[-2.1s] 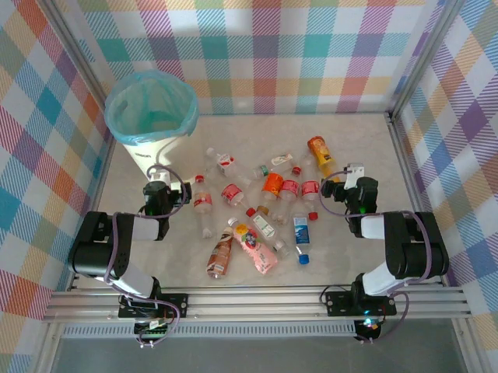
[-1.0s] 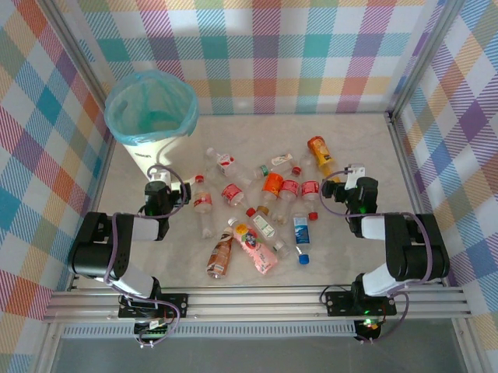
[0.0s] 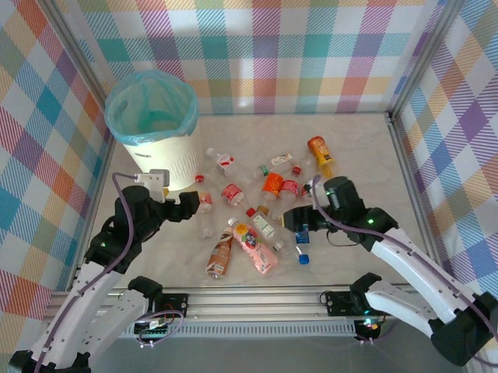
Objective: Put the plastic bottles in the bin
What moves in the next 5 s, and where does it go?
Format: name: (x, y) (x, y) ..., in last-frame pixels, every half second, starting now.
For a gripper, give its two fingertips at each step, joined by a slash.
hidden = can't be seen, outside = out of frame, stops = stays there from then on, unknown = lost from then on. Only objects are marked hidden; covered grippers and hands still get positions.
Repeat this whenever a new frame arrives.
pink label bottle: (254, 246) (254, 246) (254, 246) (251, 248) (249, 238) (246, 227) (244, 218) (244, 217) (246, 218) (240, 192) (178, 108)
robot's left gripper: (170, 190)/(196, 192) (172, 204)/(198, 201) (173, 199)/(200, 196) (172, 203)/(199, 199) (176, 191)/(202, 186) (216, 180)/(231, 176) (227, 182)/(235, 180) (229, 183)/(234, 183) (232, 185)/(235, 184) (220, 157)/(224, 156) (144, 62)/(149, 60)
robot's right gripper: (283, 218)/(300, 215) (254, 254)/(273, 242) (253, 262)/(271, 249) (252, 264)/(267, 253) (254, 252)/(268, 243) (251, 244)/(263, 233) (248, 244)/(259, 231) (248, 242)/(259, 230) (249, 244)/(260, 232) (241, 226)/(264, 204) (235, 193)/(261, 166)

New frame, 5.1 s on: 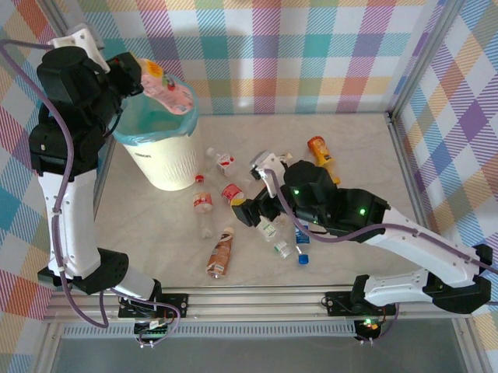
pink label bottle: (161, 85) (139, 92) (160, 114) (164, 124) (163, 129) hidden hidden hidden hidden hidden hidden
clear bottle with white label: (270, 233) (270, 233) (270, 233) (270, 233) (270, 233) (270, 233) (270, 233) hidden hidden hidden (251, 215)
robot's left gripper: (122, 60)/(128, 58) (103, 71)/(109, 68) (140, 96)/(145, 95) (158, 115)/(166, 113) (143, 98)/(164, 93) (117, 117)/(145, 113) (209, 189)/(227, 194) (212, 213)/(233, 217) (201, 214)/(223, 215) (192, 196)/(218, 198) (221, 198)/(244, 198)
robot's right gripper: (234, 201)/(259, 174) (220, 225)/(242, 202) (202, 223)/(223, 200) (201, 223)/(222, 201) (205, 222)/(227, 200) (253, 232)/(274, 211) (267, 255)/(288, 239) (266, 253)/(284, 240) (269, 254)/(279, 246) (263, 249)/(271, 244) (251, 241)/(258, 235)

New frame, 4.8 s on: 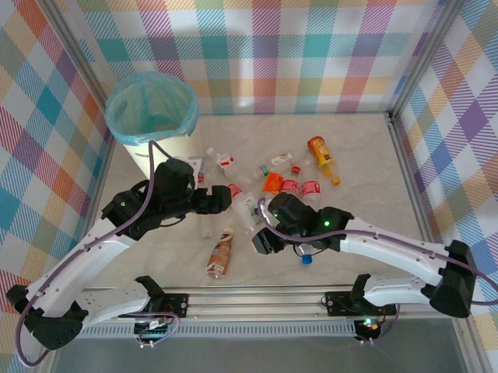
clear bottle with white label: (252, 214) (249, 216) (245, 213) (223, 182) (183, 123) (161, 101) (158, 112) hidden hidden hidden hidden
robot's left gripper: (202, 193)/(228, 194) (228, 200)/(249, 198) (232, 200)/(245, 198) (214, 179)/(229, 177) (159, 101)/(180, 100) (119, 77)/(140, 72) (131, 90)/(148, 86) (149, 120)/(169, 116) (139, 102)/(164, 97) (127, 91)/(155, 86) (185, 150)/(207, 154)
robot's right gripper: (255, 243)/(263, 237) (248, 241)/(255, 235) (246, 241)/(253, 235) (245, 230)/(263, 214) (217, 188)/(239, 165) (161, 157)/(182, 135) (165, 147)/(186, 132) (174, 150)/(195, 134) (178, 143)/(200, 125) (205, 147)/(227, 128) (258, 178)/(278, 165)

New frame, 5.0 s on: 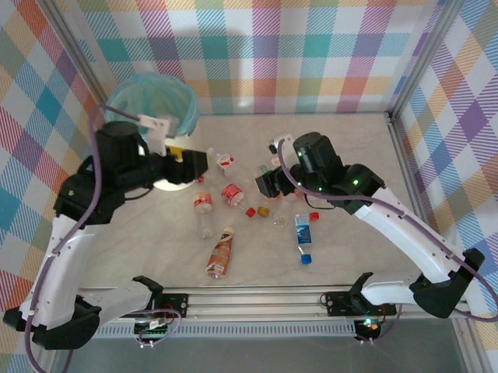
clear bottle with red label: (230, 193) (230, 193) (230, 193) (229, 192) (229, 192) (235, 183) (232, 188) (230, 193) (218, 178) (191, 132) (163, 95)
robot's left gripper: (186, 151)/(208, 156) (195, 203)/(217, 203) (189, 210)/(212, 208) (188, 211)/(211, 208) (188, 210)/(211, 208) (187, 200)/(210, 196) (196, 178)/(217, 173) (202, 172)/(220, 165) (204, 171)/(217, 166) (183, 147)/(198, 142) (132, 71)/(154, 65)
robot's right gripper: (258, 179)/(278, 166) (252, 206)/(266, 198) (239, 208)/(253, 201) (240, 215)/(252, 208) (243, 214)/(250, 211) (250, 209)/(257, 205) (259, 215)/(265, 211) (252, 222)/(256, 217) (249, 225)/(252, 219) (239, 208)/(251, 191) (191, 140)/(207, 125)

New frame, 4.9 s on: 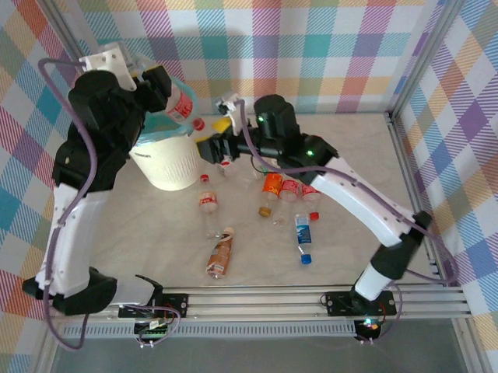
clear bottle with red label: (170, 95) (135, 93) (151, 121) hidden hidden hidden hidden hidden hidden hidden hidden
robot's left gripper: (136, 74)/(157, 68) (99, 69)/(119, 61) (131, 105)/(147, 100) (134, 111)/(159, 105) (115, 81)/(143, 74) (144, 110)/(173, 110) (153, 196)/(178, 195) (148, 218)/(173, 212) (147, 221)/(173, 215) (141, 217)/(167, 211) (150, 204)/(172, 196)
robot's right gripper: (196, 143)/(212, 128) (161, 137)/(176, 127) (157, 148)/(172, 138) (158, 151)/(173, 142) (166, 143)/(182, 131) (203, 174)/(219, 163) (207, 215)/(224, 206) (202, 220)/(221, 212) (195, 220)/(214, 213) (197, 219)/(211, 215) (210, 214)/(222, 210)

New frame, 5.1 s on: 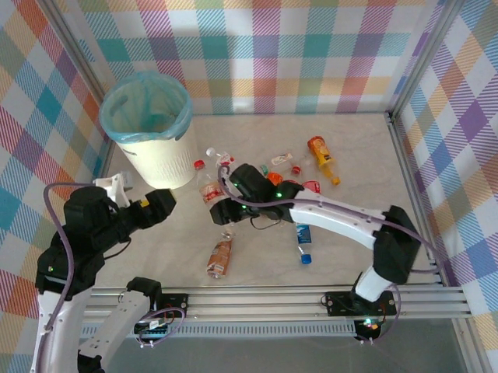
clear bottle with orange-red label: (215, 200) (216, 208) (211, 215) (202, 213) (175, 166) (127, 110) (131, 110) (143, 121) (150, 127) (149, 127) (152, 131)
robot's left gripper: (152, 201)/(174, 192) (174, 180)/(190, 169) (182, 180)/(191, 172) (183, 178)/(187, 174) (139, 110)/(147, 106) (73, 57)/(83, 50) (96, 72)/(105, 66) (131, 106)/(139, 103) (141, 111)/(148, 109) (133, 98)/(141, 96) (139, 113)/(147, 111)
robot's right gripper: (213, 216)/(225, 211) (220, 228)/(227, 220) (214, 236)/(219, 226) (211, 241)/(216, 229) (193, 192)/(213, 167) (172, 169)/(197, 145) (172, 176)/(195, 152) (173, 181)/(196, 157) (174, 186)/(197, 162) stops

